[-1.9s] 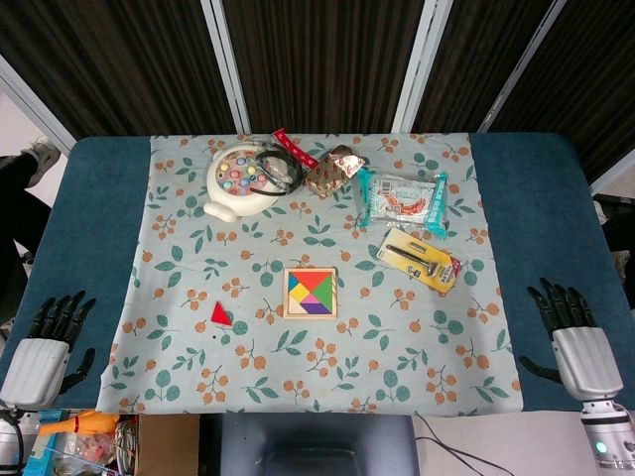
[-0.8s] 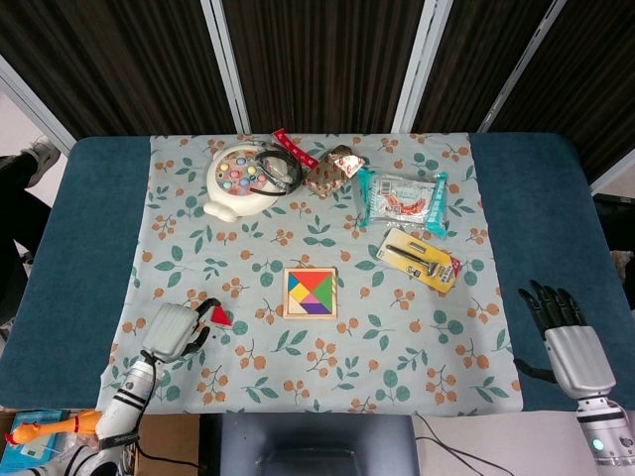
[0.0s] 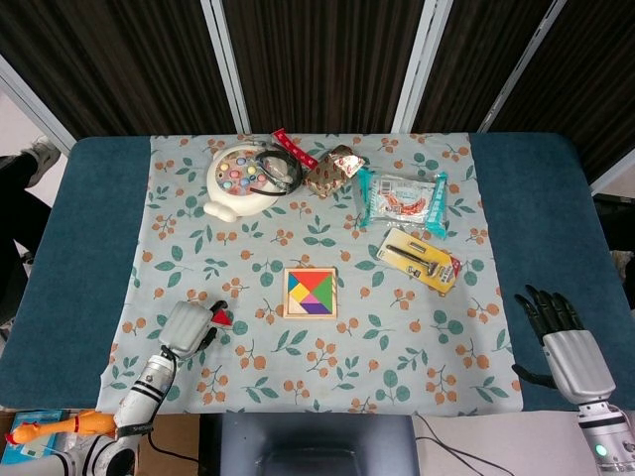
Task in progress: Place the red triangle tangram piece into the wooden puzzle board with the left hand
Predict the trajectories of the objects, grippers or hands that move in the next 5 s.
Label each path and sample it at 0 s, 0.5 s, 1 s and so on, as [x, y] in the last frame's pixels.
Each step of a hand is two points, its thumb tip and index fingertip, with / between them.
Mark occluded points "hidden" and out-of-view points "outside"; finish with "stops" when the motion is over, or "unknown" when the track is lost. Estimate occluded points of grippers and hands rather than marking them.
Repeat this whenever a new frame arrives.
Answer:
red triangle tangram piece: [220, 315] [221, 316] [221, 316] [224, 314] [238, 309] [259, 306] [280, 306] [290, 307] [296, 307] stops
left robot hand: [215, 328]/[226, 305] [218, 327]/[228, 307] [219, 323]/[228, 307] [223, 320]/[230, 305] [237, 315]/[243, 300] [257, 312]/[263, 296] [278, 312]/[284, 296] [288, 313]/[294, 297] [294, 314]/[301, 297] stops
right robot hand: [512, 367]/[515, 296] [511, 368]/[513, 297] [511, 371]/[511, 298] [510, 372]/[510, 300] [509, 373]/[508, 301] [509, 375]/[507, 303] [510, 377]/[508, 305] [511, 379]/[509, 306] [514, 378]/[514, 305] stops

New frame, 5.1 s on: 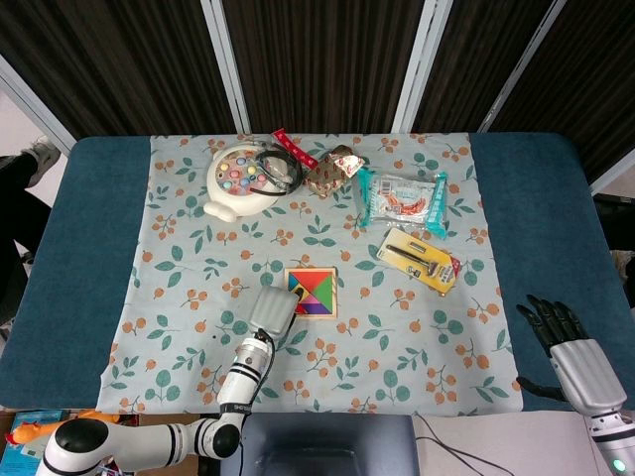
left robot hand: [295, 313]/[301, 296] [296, 315]/[303, 296] [287, 313]/[296, 289] [287, 313]/[297, 287] [290, 313]/[300, 289] [290, 314]/[300, 291] [289, 315]/[298, 292] [288, 315]/[297, 292] [282, 315]/[292, 289] [271, 314]/[280, 289] [275, 317]/[285, 293]

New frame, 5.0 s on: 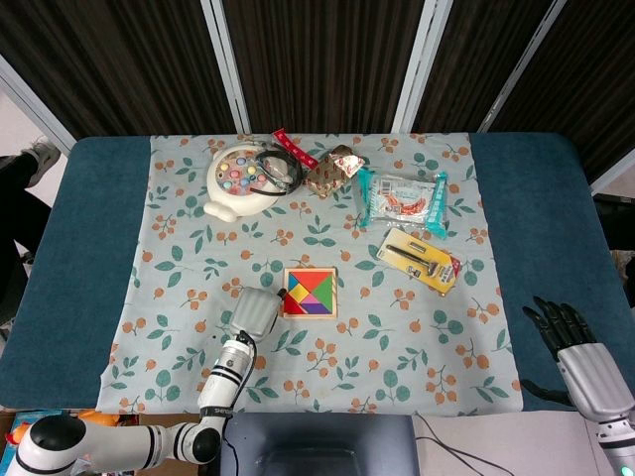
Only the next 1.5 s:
left robot hand: [275, 317]/[285, 293] [278, 318]/[287, 295] [259, 320]/[271, 293] [227, 323]/[244, 290]

